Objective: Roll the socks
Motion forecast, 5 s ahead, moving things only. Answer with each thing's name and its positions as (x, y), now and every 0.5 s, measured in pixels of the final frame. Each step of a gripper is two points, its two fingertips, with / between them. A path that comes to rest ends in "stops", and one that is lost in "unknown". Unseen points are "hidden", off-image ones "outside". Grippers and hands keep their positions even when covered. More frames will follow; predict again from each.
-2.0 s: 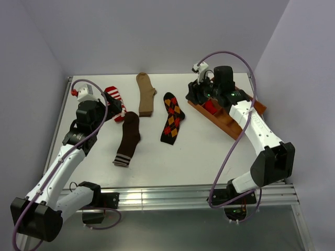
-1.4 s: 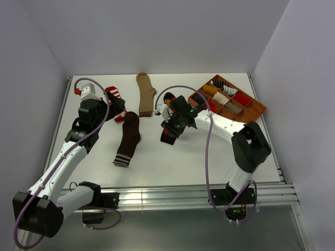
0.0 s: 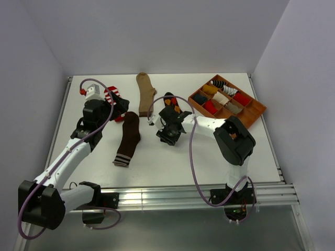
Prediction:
black argyle sock: (173, 119) (172, 122) (173, 126) (173, 128) (174, 127) (175, 126) (175, 125) (175, 125) (175, 126) (173, 128) (171, 130)
robot's left gripper: (114, 108)/(128, 101) (117, 110)/(129, 104) (142, 122)/(145, 122) (164, 136)/(168, 137) (171, 139)/(175, 142) (171, 142)/(175, 144) (172, 142)/(176, 144) (173, 142)/(175, 142) (176, 144)/(176, 144) (173, 146)/(173, 146) (171, 149)/(171, 149)
robot's right gripper: (169, 144)/(172, 139) (170, 146)/(171, 144) (175, 150)/(176, 150) (176, 150)/(176, 149) (176, 148)/(176, 147) (178, 146)/(179, 146) (178, 145)/(178, 145) (179, 144)/(179, 144) (178, 144)/(180, 144) (185, 133)/(188, 131) (186, 140)/(188, 135)

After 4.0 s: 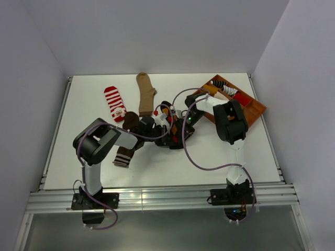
black argyle sock: (175, 126) (173, 128) (171, 130) (171, 131) (171, 131) (170, 131) (170, 131) (170, 131) (171, 131) stops
robot's left gripper: (176, 144)/(176, 144) (173, 146)/(173, 146) (170, 150)/(170, 150) (170, 151)/(170, 151) (170, 151)/(170, 151) (170, 151)/(170, 151) (171, 150)/(171, 150) (168, 149)/(170, 148) (163, 146)/(165, 145) (163, 143)/(167, 144) (170, 145)/(176, 148)
robot's right gripper: (178, 144)/(180, 143) (186, 132)/(189, 130) (185, 141)/(187, 136) (175, 153)/(175, 146) (174, 156)/(174, 149) (174, 153)/(174, 148) (176, 152)/(176, 149) (176, 152)/(176, 151) stops

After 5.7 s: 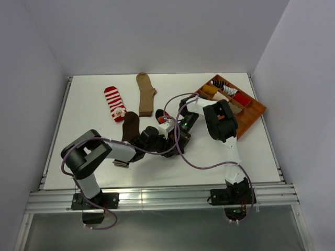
black argyle sock: (173, 132) (173, 132) (172, 132) (170, 135) (168, 137) (166, 138) (166, 138) (166, 138) (166, 138) (168, 138) (171, 138)
robot's left gripper: (173, 148)/(178, 152) (173, 149)/(177, 152) (175, 151)/(175, 151) (175, 152)/(175, 152) (171, 155)/(171, 155) (169, 156)/(169, 156) (168, 156)/(168, 156) (168, 156)/(168, 156) (167, 155)/(167, 155) (166, 154)/(167, 152) (164, 149)/(165, 148)
robot's right gripper: (179, 152)/(179, 152) (179, 152)/(180, 152) (179, 152)/(180, 151) (180, 147)/(182, 147) (185, 139)/(187, 137) (183, 144)/(185, 139) (173, 155)/(173, 147) (172, 160)/(171, 152) (171, 157)/(171, 154) (172, 156)/(172, 154) (177, 155)/(177, 154)

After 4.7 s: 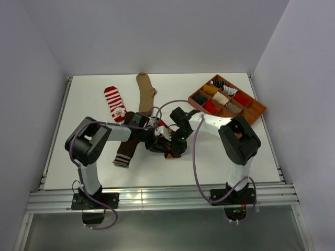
black argyle sock: (169, 138) (172, 138) (175, 139) (176, 138) (176, 138) (176, 138) (176, 138) (176, 139) (176, 140) (174, 142) (170, 144)
robot's left gripper: (166, 151)/(167, 150) (162, 143)/(164, 142) (171, 140)/(175, 139) (175, 143)/(178, 143) (174, 144)/(177, 144) (173, 145)/(176, 144) (173, 146)/(178, 146) (174, 149)/(178, 149) (176, 150)/(176, 150) (174, 151)/(174, 151) (170, 154)/(170, 154)
robot's right gripper: (175, 156)/(175, 155) (179, 155)/(179, 154) (180, 155)/(180, 154) (181, 155)/(181, 155) (182, 152)/(182, 152) (182, 152)/(183, 152) (182, 152)/(183, 152) (182, 152)/(183, 152) (182, 152)/(183, 152) (181, 146)/(182, 145) (188, 137)/(190, 133)

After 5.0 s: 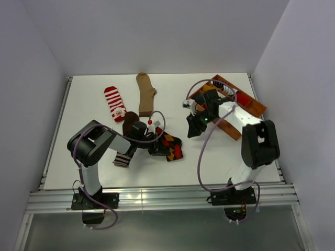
robot's left gripper: (170, 154)/(170, 154) (169, 154)/(169, 154) (168, 155)/(168, 155) (168, 155)/(168, 155) (168, 155)/(168, 155) (168, 155)/(168, 155) (166, 154)/(166, 154) (163, 152)/(165, 151) (158, 145)/(162, 144) (169, 144)/(175, 145) (169, 149)/(174, 151)
robot's right gripper: (188, 137)/(190, 133) (181, 156)/(181, 148) (178, 162)/(177, 153) (176, 161)/(175, 151) (176, 163)/(175, 153) (174, 157)/(174, 154) (174, 157)/(174, 154) (175, 155)/(175, 153) stops

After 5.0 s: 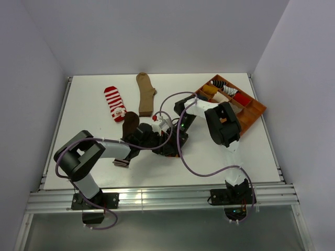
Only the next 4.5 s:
robot's left gripper: (169, 149)/(174, 151) (171, 150)/(172, 150) (174, 150)/(174, 150) (172, 151)/(172, 151) (171, 152)/(171, 152) (171, 153)/(171, 152) (170, 153)/(171, 153) (166, 151)/(169, 150) (163, 143)/(166, 142) (168, 138)/(170, 137)
robot's right gripper: (176, 153)/(177, 152) (176, 153)/(177, 152) (181, 140)/(182, 139) (188, 140)/(189, 135) (180, 160)/(180, 150) (176, 160)/(175, 149) (174, 157)/(173, 153) stops

